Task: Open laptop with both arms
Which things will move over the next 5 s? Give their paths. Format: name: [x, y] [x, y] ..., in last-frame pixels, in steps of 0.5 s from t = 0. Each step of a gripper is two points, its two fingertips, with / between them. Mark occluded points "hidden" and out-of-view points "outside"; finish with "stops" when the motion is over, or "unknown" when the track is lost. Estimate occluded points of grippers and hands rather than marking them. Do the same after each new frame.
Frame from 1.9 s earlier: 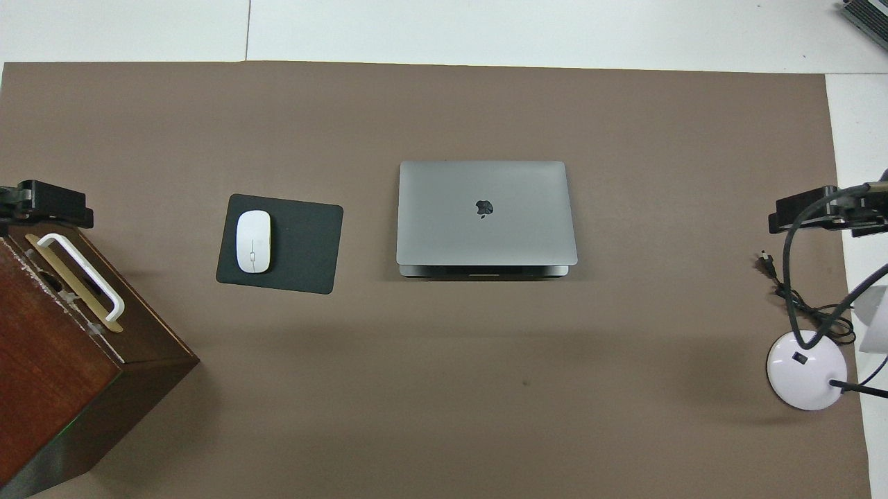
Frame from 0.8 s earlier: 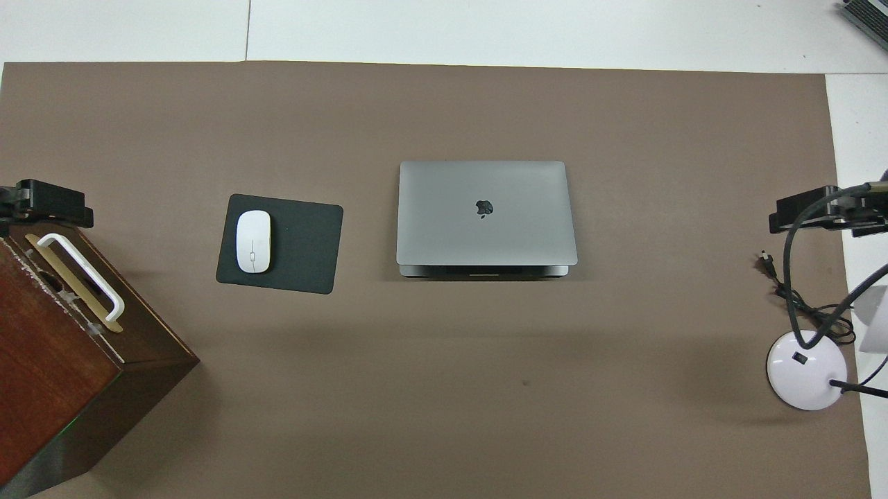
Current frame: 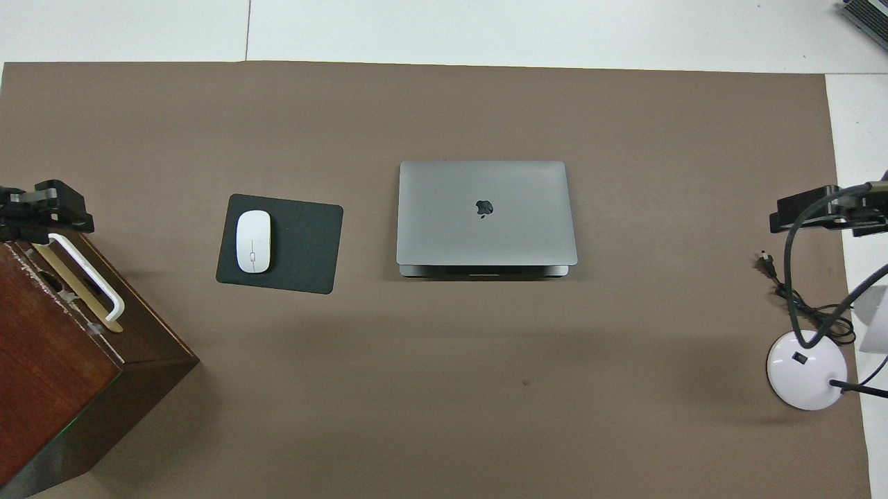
robot's left gripper: [87, 222]/[40, 234] [104, 257]/[104, 257] [163, 270]/[162, 270] [189, 268]/[189, 269] [219, 269]/[219, 270] [248, 260]/[249, 260] [299, 267]/[300, 267] [345, 279]/[345, 280] [374, 269]/[375, 269] [402, 267]/[402, 267] [414, 267]/[414, 267]
robot's right gripper: [854, 226]/[776, 223] [854, 226]/[776, 223] [855, 227]/[777, 223] [856, 227]/[778, 223] [855, 226]/[777, 223] [851, 223]/[773, 220] [826, 223]/[749, 224] [777, 242]/[702, 250] [726, 253]/[655, 265] [680, 260]/[614, 280] [641, 256]/[581, 288]

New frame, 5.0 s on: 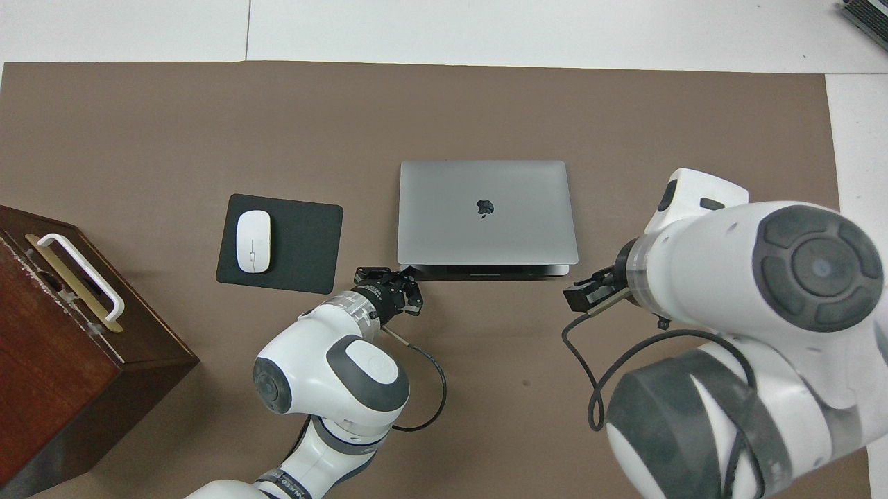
robot's right gripper: [640, 256]/[581, 289] [614, 250]/[564, 292] [582, 239]/[542, 285] [560, 229]/[529, 277] [536, 226]/[514, 275] [516, 233]/[500, 281] [505, 234]/[493, 281] [515, 219]/[504, 266] [510, 211]/[499, 258] [507, 207]/[495, 254] [507, 203]/[495, 251]

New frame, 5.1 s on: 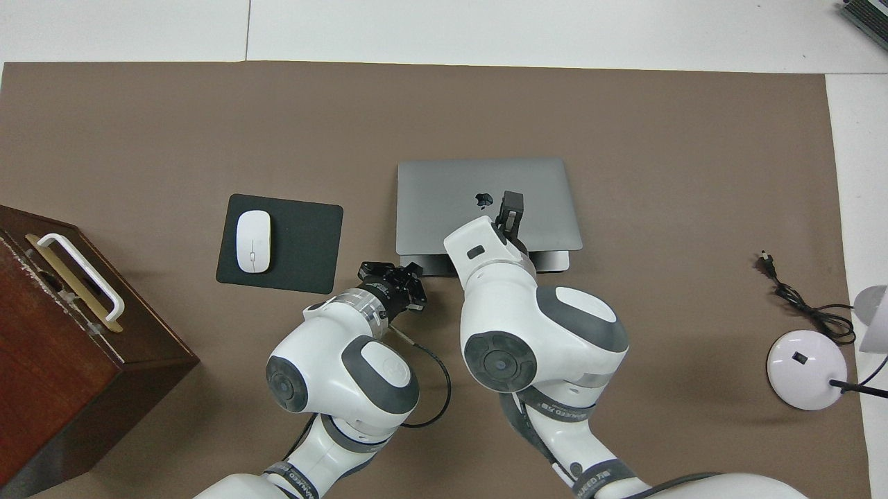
robot's right gripper: [507, 201]/[495, 249] [508, 196]/[495, 244] [509, 192]/[497, 240] [510, 185]/[497, 234] [511, 176]/[498, 227] [509, 169]/[498, 220] [502, 165]/[491, 218] [502, 159]/[490, 212] [501, 153]/[490, 207] [497, 144]/[488, 199] [496, 134]/[487, 190]

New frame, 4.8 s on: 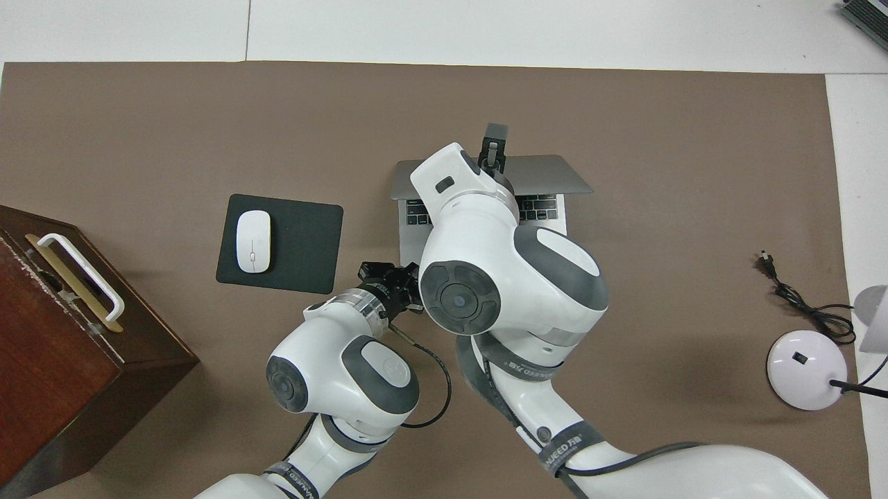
robot's right gripper: [496, 138]/[487, 194] [496, 127]/[488, 184] [499, 117]/[491, 175] [504, 110]/[495, 168] [503, 105]/[494, 164] [503, 100]/[494, 159] [505, 90]/[495, 150] [505, 82]/[494, 142] [507, 73]/[495, 134] [510, 68]/[499, 130] [513, 63]/[502, 125]

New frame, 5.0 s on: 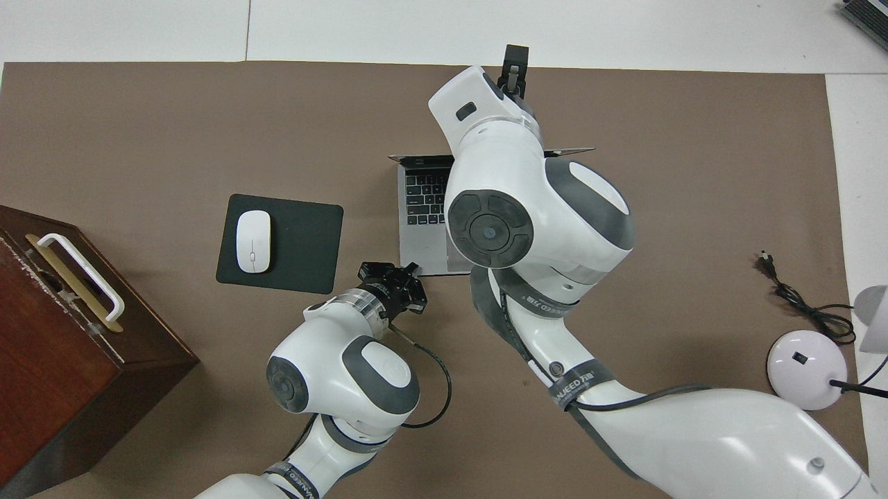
robot's left gripper: [415, 264]/[415, 264] [415, 264]/[415, 264] [415, 264]/[415, 264] [414, 257]/[414, 257] [384, 211]/[385, 211] [358, 167]/[359, 167] [310, 133]/[310, 133] [263, 124]/[263, 124] [204, 132]/[204, 133] [143, 179]/[143, 179] [92, 229]/[92, 230]
robot's right gripper: [514, 63]/[502, 125] [524, 59]/[511, 122] [541, 78]/[518, 140] [552, 86]/[520, 147] [589, 101]/[544, 155] [669, 114]/[607, 159] [713, 136]/[641, 168] [758, 152]/[681, 172] [793, 166]/[713, 178] [833, 185]/[751, 191] [850, 206]/[766, 208]

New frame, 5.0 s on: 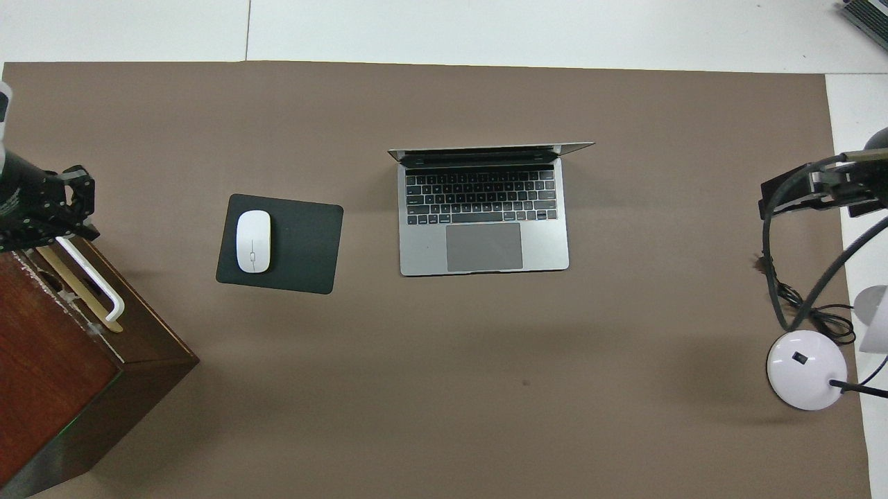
robot's left gripper: [88, 233]/[87, 234] [40, 302]/[40, 302] [25, 310]/[24, 311] [38, 299]/[34, 301] [62, 270]/[2, 299] [91, 242]/[21, 270] [100, 242]/[29, 263] [89, 222]/[16, 242] [92, 219]/[19, 238] [89, 225]/[13, 244] [94, 220]/[18, 238]
robot's right gripper: [851, 208]/[767, 210] [855, 227]/[774, 227] [844, 232]/[765, 232] [836, 233]/[760, 233] [837, 233]/[760, 233] [839, 233]/[762, 233] [839, 233]/[762, 233] [839, 233]/[762, 233] [842, 234]/[765, 233] stops

